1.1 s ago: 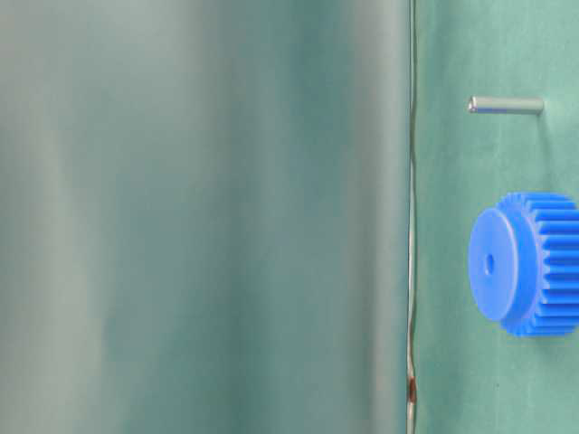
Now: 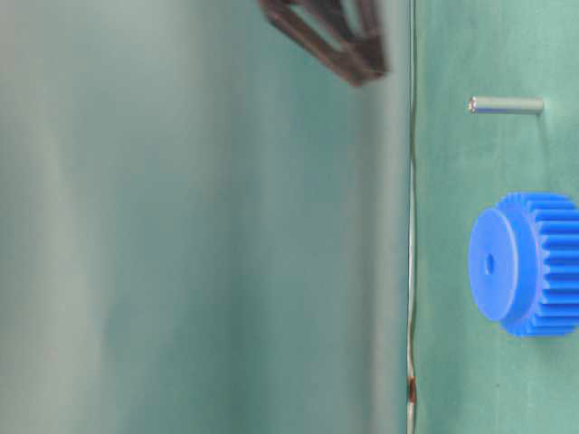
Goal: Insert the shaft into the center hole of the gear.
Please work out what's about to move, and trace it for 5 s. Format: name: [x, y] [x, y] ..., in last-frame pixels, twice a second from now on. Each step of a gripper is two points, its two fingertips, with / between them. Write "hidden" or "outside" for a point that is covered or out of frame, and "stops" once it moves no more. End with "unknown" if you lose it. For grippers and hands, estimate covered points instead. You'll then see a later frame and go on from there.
silver metal shaft: [506, 106] [506, 106] [505, 106] [493, 108] [463, 133] [427, 173] [418, 225] [440, 262] [453, 264] [454, 265] [466, 266]
black robot gripper: [381, 75]/[358, 85] [469, 101]/[437, 104] [493, 112]/[470, 113] [471, 114]/[460, 117] [440, 140]/[430, 142] [404, 179]/[393, 181] [395, 232]/[385, 234] [417, 271]/[407, 271] [430, 273]/[421, 273] [432, 275]/[422, 275] [444, 277]/[433, 276]

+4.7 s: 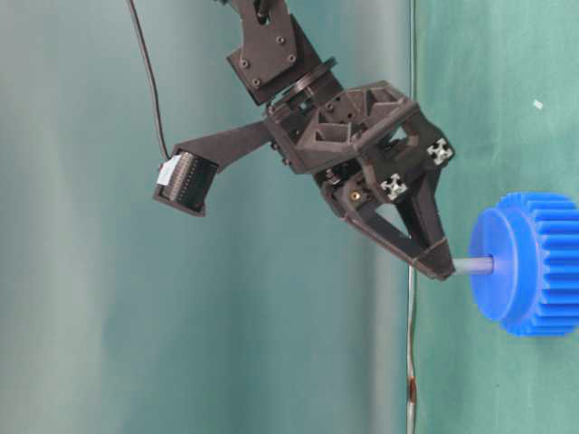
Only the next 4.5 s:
silver metal shaft: [469, 266] [464, 266] [510, 265] stops
black robot gripper: [447, 277]/[436, 276] [442, 277]/[432, 276] [488, 273]/[478, 273] [489, 274]/[478, 273] [473, 276]/[441, 264] [339, 199]/[318, 196] [216, 118]/[205, 123] [213, 75]/[201, 79] stops

